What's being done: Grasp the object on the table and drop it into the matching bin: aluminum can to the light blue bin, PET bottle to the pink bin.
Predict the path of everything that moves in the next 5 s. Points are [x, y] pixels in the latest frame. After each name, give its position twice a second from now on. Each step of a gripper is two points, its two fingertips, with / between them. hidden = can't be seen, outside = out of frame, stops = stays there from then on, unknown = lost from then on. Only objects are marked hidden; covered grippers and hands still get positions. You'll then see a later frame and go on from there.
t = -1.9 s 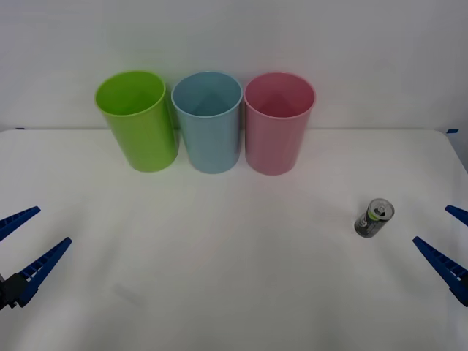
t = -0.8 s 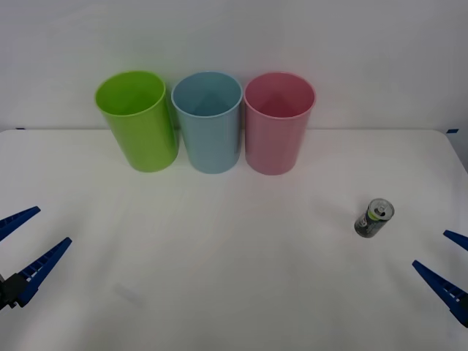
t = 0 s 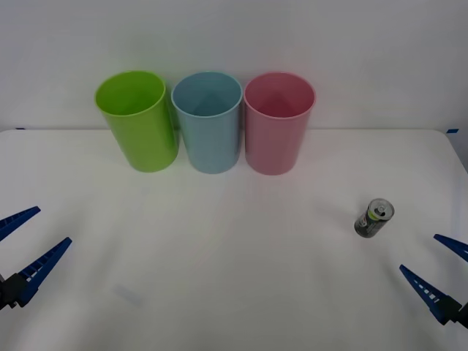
black aluminum can: [374, 218] [374, 218] [374, 218] [374, 218] [374, 218] [373, 219] [368, 221] [363, 220] [359, 217] [350, 206] [331, 183]
robot's right gripper: [404, 265]/[435, 238] [385, 261]/[415, 237] [362, 247]/[393, 227] [352, 237]/[384, 219] [341, 227]/[374, 211] [336, 222]/[371, 207] [345, 218]/[363, 210] [351, 214]/[353, 213] [347, 210]/[349, 209] [334, 198]/[336, 197] [313, 176]/[315, 174]

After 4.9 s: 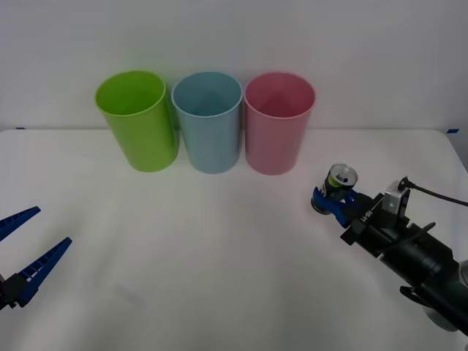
black aluminum can: [334, 189] [312, 145] [293, 108] [273, 74] [248, 63] [222, 50] [206, 42] [201, 39] hidden hidden hidden
robot's right gripper: [316, 180]/[318, 178] [294, 141]/[296, 139] [276, 96]/[278, 94] [255, 72]/[257, 70] [230, 62]/[232, 61] [207, 47]/[210, 46] [189, 39]/[192, 37] [183, 42]/[198, 34] [183, 50]/[217, 28] [205, 59]/[235, 36] [239, 79]/[267, 52]

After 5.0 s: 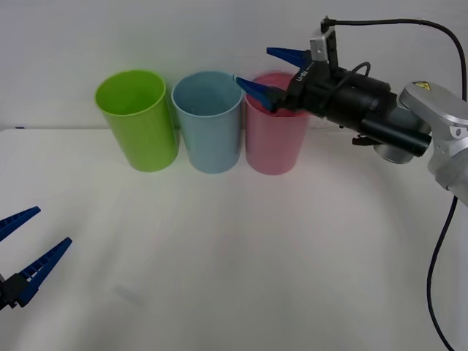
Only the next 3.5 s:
robot's right gripper: [239, 79]/[267, 52] [269, 105]/[296, 78] [300, 135]/[328, 107] [323, 164]/[354, 136] [344, 187]/[378, 158] [369, 216]/[401, 186] [389, 241]/[420, 209] [400, 251]/[431, 220]

